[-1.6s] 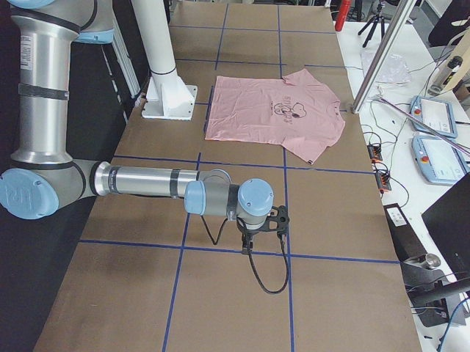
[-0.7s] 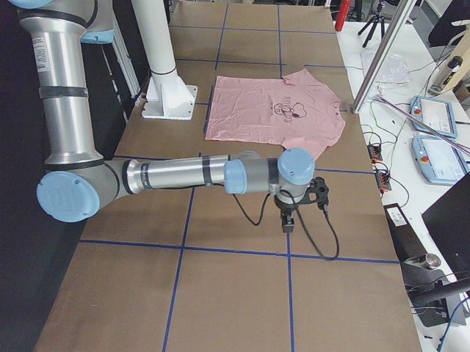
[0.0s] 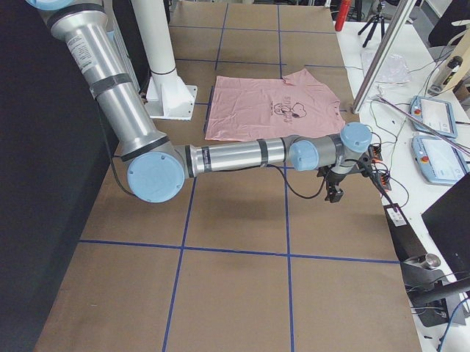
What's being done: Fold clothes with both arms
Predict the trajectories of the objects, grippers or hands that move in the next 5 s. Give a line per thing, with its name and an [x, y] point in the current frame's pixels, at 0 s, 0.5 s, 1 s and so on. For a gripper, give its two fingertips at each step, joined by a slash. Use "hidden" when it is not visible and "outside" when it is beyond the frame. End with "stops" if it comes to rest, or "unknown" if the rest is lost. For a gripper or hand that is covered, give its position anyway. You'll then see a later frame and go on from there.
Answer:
robot's left gripper: outside/[287, 5] [298, 8]/[292, 14] [297, 10]/[293, 16] [297, 10]/[293, 16] [297, 10]/[293, 16] [297, 10]/[293, 16] [298, 10]/[294, 16] [298, 10]/[294, 16] [298, 10]/[294, 16] [299, 11]/[295, 17] [298, 32]/[298, 39]
robot's right gripper: [320, 169]/[328, 189] [314, 144]/[317, 159] [311, 145]/[313, 159] [310, 152]/[312, 166] [310, 157]/[311, 169] [311, 162]/[311, 164] [313, 148]/[314, 148] [313, 119]/[313, 120] [315, 110]/[315, 111] [313, 104]/[315, 112] [301, 94]/[303, 107]

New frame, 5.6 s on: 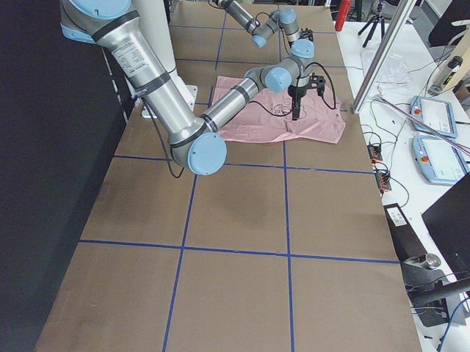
robot's left gripper: [300, 60]/[302, 68] [303, 66]/[304, 74] [303, 68]/[304, 75] [304, 70]/[304, 74] [306, 71]/[306, 71] [309, 72]/[309, 73] [307, 90]/[307, 91] [305, 94]/[306, 95] [302, 90]/[307, 96] [286, 76]/[289, 82] [271, 56]/[272, 62]
robot's right gripper: [294, 105]/[294, 119] [294, 106]/[295, 121] [295, 106]/[296, 121] [295, 106]/[296, 121] [295, 106]/[296, 121] [295, 108]/[295, 124] [295, 109]/[295, 125] [294, 111]/[294, 127] [293, 111]/[293, 127] [273, 112]/[272, 128] [240, 115]/[237, 130]

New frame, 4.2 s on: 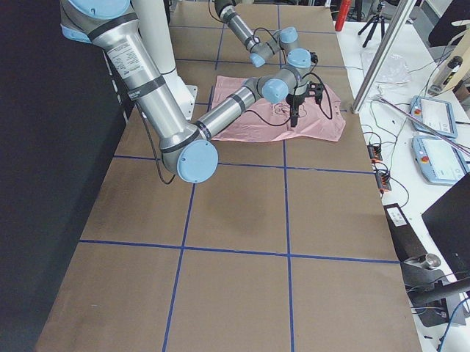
robot's left gripper: [295, 86]/[299, 92] [278, 65]/[280, 71] [269, 52]/[269, 58] [268, 52]/[269, 58] [268, 52]/[268, 58] [267, 52]/[268, 58] [267, 52]/[268, 58] [267, 52]/[268, 57] [263, 53]/[264, 59] [236, 64]/[239, 71] [227, 71]/[230, 79]
robot's right gripper: [286, 111]/[285, 127] [257, 113]/[255, 128] [230, 117]/[226, 132] [220, 124]/[217, 138] [216, 128]/[212, 141] [213, 129]/[210, 141] [212, 131]/[210, 141] [212, 135]/[211, 136] [213, 129]/[212, 129] [215, 126]/[215, 126] [216, 124]/[216, 124]

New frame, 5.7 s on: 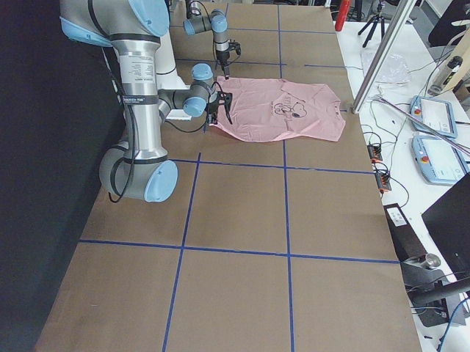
pink Snoopy t-shirt: [276, 109] [276, 109] [276, 109] [276, 109] [275, 108] [272, 106] [265, 105] [258, 105] [252, 105] [258, 105] [265, 106]
robot's left gripper: [224, 71]/[227, 80] [221, 72]/[224, 81] [219, 73]/[222, 82] [219, 76]/[221, 82] [220, 79]/[220, 79] [215, 68]/[216, 68] [205, 56]/[205, 56] [201, 46]/[201, 46] [207, 53]/[207, 53] [229, 53]/[229, 54] [259, 61]/[260, 61]
robot's right gripper: [216, 123]/[216, 124] [216, 123]/[216, 123] [216, 124]/[216, 124] [217, 123]/[217, 124] [217, 123]/[217, 123] [214, 118]/[213, 118] [199, 111]/[199, 112] [183, 106]/[183, 107] [201, 105]/[201, 105] [242, 106]/[242, 106] [273, 111]/[273, 111]

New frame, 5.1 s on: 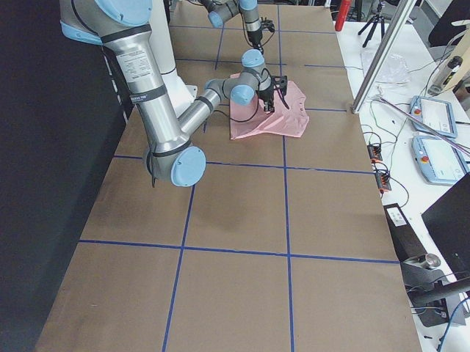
pink Snoopy t-shirt: [266, 106] [269, 106] [273, 106] stops
robot's left gripper: [263, 62]/[263, 62] [282, 67]/[282, 67] [286, 70]/[286, 70] [286, 70]/[286, 71] [288, 71]/[288, 71] [288, 71]/[288, 72] [285, 67]/[290, 73] stops
robot's right gripper: [275, 113]/[275, 113] [289, 131]/[289, 132] [298, 129]/[298, 130] [303, 127]/[303, 127] [304, 126]/[304, 126] [301, 125]/[301, 127] [295, 114]/[295, 128] [270, 113]/[267, 128] [256, 123]/[251, 137] [254, 129]/[249, 142] [253, 131]/[251, 139]

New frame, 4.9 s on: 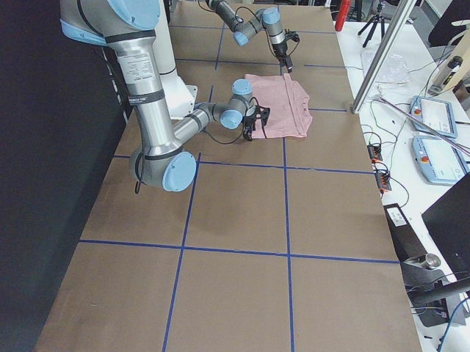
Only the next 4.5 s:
pink Snoopy t-shirt: [276, 106] [271, 109] [266, 113] [250, 120] [232, 128] stops
robot's left gripper: [283, 67]/[289, 73] [282, 67]/[289, 73] [283, 67]/[289, 73] [282, 67]/[288, 72] [279, 66]/[285, 71] [267, 67]/[274, 72] [245, 70]/[254, 75] [233, 78]/[242, 84] [228, 83]/[237, 89] [228, 85]/[237, 92]
robot's right gripper: [253, 130]/[250, 140] [251, 134]/[251, 135] [234, 138]/[234, 139] [198, 142]/[198, 142] [182, 136]/[181, 139] [215, 111]/[210, 126] [235, 104]/[232, 121] [240, 102]/[237, 119] [243, 99]/[241, 116] [245, 98]/[242, 116]

